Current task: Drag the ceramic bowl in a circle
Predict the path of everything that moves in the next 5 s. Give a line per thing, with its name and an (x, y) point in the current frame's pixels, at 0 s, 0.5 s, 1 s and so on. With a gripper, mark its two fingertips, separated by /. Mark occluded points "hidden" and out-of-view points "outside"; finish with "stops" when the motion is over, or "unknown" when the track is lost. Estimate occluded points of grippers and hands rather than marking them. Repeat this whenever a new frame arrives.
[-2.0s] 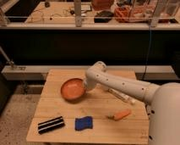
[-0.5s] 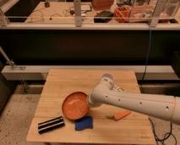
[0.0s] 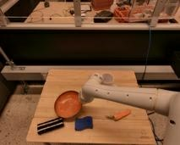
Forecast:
orange ceramic bowl: (68, 105) (66, 99) (70, 96) (76, 93) (82, 90) (77, 98) (73, 105) (65, 102) (60, 98) (69, 90) (76, 87)
robot's right gripper: (81, 102)/(80, 102) (78, 95)/(77, 95) (79, 89)/(78, 89) (89, 87)/(88, 87) (94, 91)/(92, 90) (95, 100)/(94, 100) (86, 103)/(85, 103) (72, 100)/(71, 100) (72, 93)/(71, 93) (81, 86)/(80, 86) (88, 87)/(87, 86)

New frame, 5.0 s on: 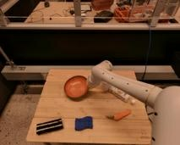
orange ceramic bowl: (76, 87) (82, 99) (71, 103) (64, 103) (65, 96) (73, 90) (83, 87) (80, 97) (76, 101) (70, 97) (64, 94)
robot's right gripper: (88, 87)/(87, 86) (94, 98)/(93, 98) (85, 103)/(84, 102) (75, 100)/(74, 100) (75, 91)/(74, 91) (83, 85)/(82, 85) (94, 87)/(93, 87) (95, 97)/(94, 97) (87, 102)/(86, 102) (74, 100)/(73, 100) (72, 92)/(71, 92)

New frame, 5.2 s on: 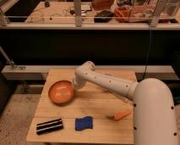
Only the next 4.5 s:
orange ceramic bowl: (62, 92) (72, 89) (78, 92) (73, 101) (63, 103) (61, 97) (70, 88) (77, 91) (76, 101) (71, 109)
robot's right gripper: (74, 89)/(73, 89) (84, 86)/(83, 85) (91, 91)/(90, 91) (88, 101)/(87, 101) (74, 102)/(73, 102) (72, 93)/(71, 93) (83, 86)/(82, 85) (89, 89)/(88, 88) (92, 103)/(90, 103) (82, 107)/(80, 107)

